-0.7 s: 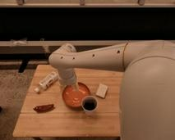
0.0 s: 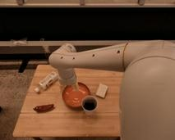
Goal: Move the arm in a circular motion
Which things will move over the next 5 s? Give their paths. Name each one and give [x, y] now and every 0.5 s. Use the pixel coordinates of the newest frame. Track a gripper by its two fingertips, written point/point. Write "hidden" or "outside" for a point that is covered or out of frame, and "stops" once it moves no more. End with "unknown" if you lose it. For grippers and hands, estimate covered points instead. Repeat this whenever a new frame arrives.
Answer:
robot's right gripper: [62, 92]/[79, 90] [62, 92]/[79, 90] [62, 92]/[79, 90] [62, 92]/[79, 90] [45, 97]/[63, 91] [31, 107]/[50, 98] [43, 113]/[63, 105] [67, 115]/[87, 111] [94, 102]/[113, 104] [99, 84]/[116, 86] [84, 74]/[99, 75]

